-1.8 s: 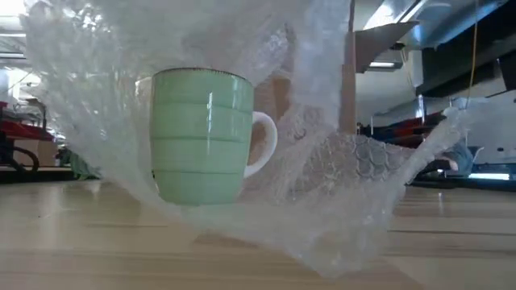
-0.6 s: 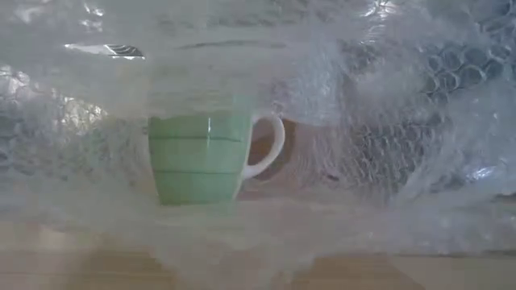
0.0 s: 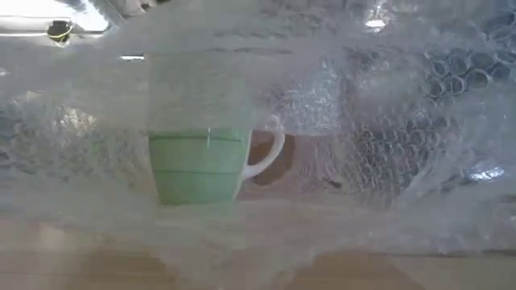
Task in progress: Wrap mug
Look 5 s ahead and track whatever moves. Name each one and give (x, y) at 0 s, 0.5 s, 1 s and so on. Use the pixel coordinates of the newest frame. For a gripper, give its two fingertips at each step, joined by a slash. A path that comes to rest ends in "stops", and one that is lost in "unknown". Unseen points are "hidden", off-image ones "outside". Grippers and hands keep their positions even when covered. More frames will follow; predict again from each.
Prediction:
clear bubble wrap sheet: (262, 133) (264, 127) (266, 122) (311, 99) (282, 93) (283, 96) (289, 98) (284, 107) (279, 111) (276, 112) (274, 113)
left gripper: outside outside outside outside (235, 38)/(247, 34) (244, 36)/(254, 32) (254, 33)/(264, 29) (225, 39)/(263, 28) (180, 53)/(210, 38) (172, 53)/(199, 37) (173, 48)/(202, 34)
right gripper: outside outside outside (367, 64)/(383, 77) outside outside outside (351, 20)/(363, 29) (351, 20)/(364, 29) (348, 25)/(362, 33) (345, 31)/(359, 39)

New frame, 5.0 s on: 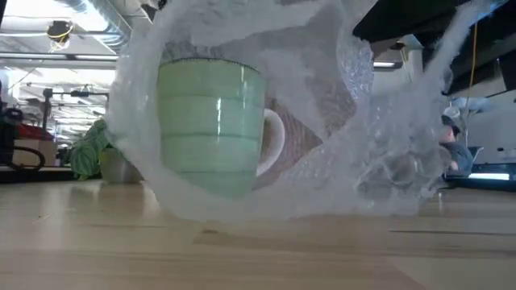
green mug with white handle: (214, 132) (214, 132) (214, 132) (214, 132) (213, 133) (211, 134) (208, 134) (220, 137) (211, 142) (181, 146) (156, 150)
clear bubble wrap sheet: (274, 113) (260, 118) (261, 131) (266, 141) (265, 136) (268, 126) (267, 123) (258, 125) (239, 126) (218, 128) (201, 129)
left gripper: (173, 48)/(202, 34) outside (211, 14)/(234, 10) outside outside outside (173, 19)/(185, 15) (184, 43)/(195, 39) (191, 53)/(200, 48) (189, 47)/(197, 40) (182, 40)/(191, 32)
right gripper: (345, 31)/(359, 39) (315, 19)/(329, 30) (292, 25)/(309, 34) (269, 39)/(293, 46) (247, 45)/(275, 51) (240, 51)/(270, 57) (240, 54)/(271, 61) (242, 69)/(271, 73) (244, 67)/(267, 70) (246, 48)/(262, 53) (248, 32)/(259, 38)

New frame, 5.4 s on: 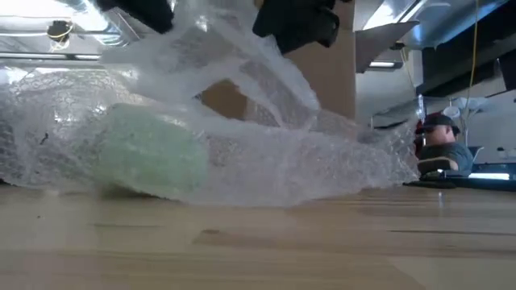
green mug with white handle: (156, 150) (156, 150) (156, 150) (156, 150) (156, 150) (151, 151) (144, 130) (128, 108) (114, 127) (143, 126) (141, 121)
clear bubble wrap sheet: (198, 129) (189, 139) (189, 143) (189, 145) (206, 148) (213, 149) (215, 140) (203, 140) (195, 165) (236, 146) (249, 135)
left gripper: (163, 34)/(173, 26) (134, 32)/(143, 26) (69, 26)/(79, 18) (53, 92)/(61, 76) (97, 143)/(116, 126) (107, 143)/(119, 131) (109, 100)/(117, 92) (96, 51)/(109, 43) (95, 78)/(112, 70) (128, 64)/(145, 56) (127, 56)/(147, 49)
right gripper: (253, 31)/(263, 37) (297, 2)/(305, 6) outside outside outside outside outside outside outside outside outside

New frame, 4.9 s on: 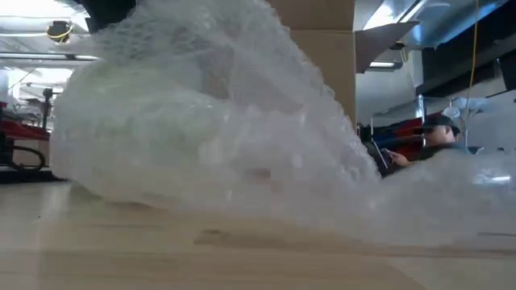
green mug with white handle: (139, 119) (151, 126) (163, 134) stops
clear bubble wrap sheet: (246, 133) (262, 143) (278, 153) (278, 153) (269, 159) (252, 169) (251, 171) (259, 168) (264, 166) (255, 173) (253, 171)
left gripper: (125, 58)/(143, 50) (135, 49)/(163, 44) (145, 40)/(182, 39) outside outside (23, 22)/(31, 14) (17, 18)/(24, 11) (8, 12)/(14, 5) (0, 7)/(6, 1) stops

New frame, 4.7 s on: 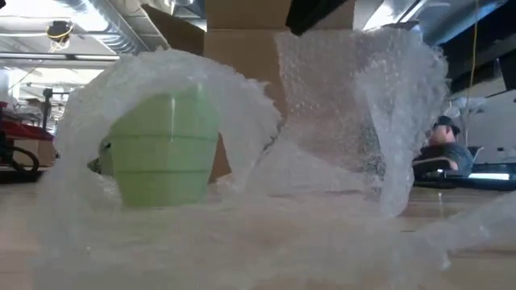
clear bubble wrap sheet: (254, 173) (252, 170) (250, 168) (249, 168) (246, 169) (232, 147) (215, 119) (200, 102) (198, 130) (210, 150) (200, 153)
left gripper: (0, 9)/(6, 3) (0, 10)/(6, 4) (0, 11)/(6, 5) (0, 10)/(4, 5) outside outside outside outside (181, 41)/(206, 34) (148, 35)/(175, 30) (39, 35)/(68, 22)
right gripper: (286, 25)/(298, 35) outside (294, 6)/(303, 11) (301, 35)/(310, 40) (294, 39)/(302, 44) outside outside outside outside outside outside

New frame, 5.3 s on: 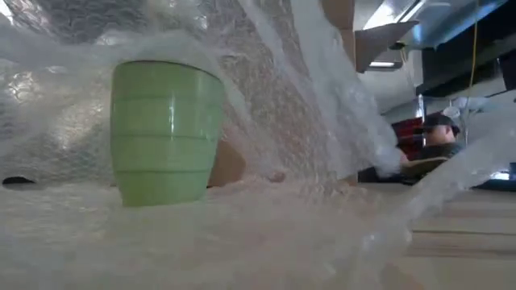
clear bubble wrap sheet: (206, 153) (206, 151) (219, 147) (222, 147) (227, 146) (235, 145) (245, 144) (238, 135) (219, 121) (207, 116) (214, 137)
left gripper: (73, 44)/(113, 28) (77, 47)/(125, 32) outside outside outside (157, 39)/(181, 39) (157, 42)/(184, 43) (159, 49)/(188, 50) (163, 56)/(191, 55) (166, 61)/(194, 58) (168, 63)/(195, 60)
right gripper: outside outside outside outside (297, 79)/(309, 84) (307, 67)/(320, 73) (330, 61)/(342, 68) outside outside outside outside

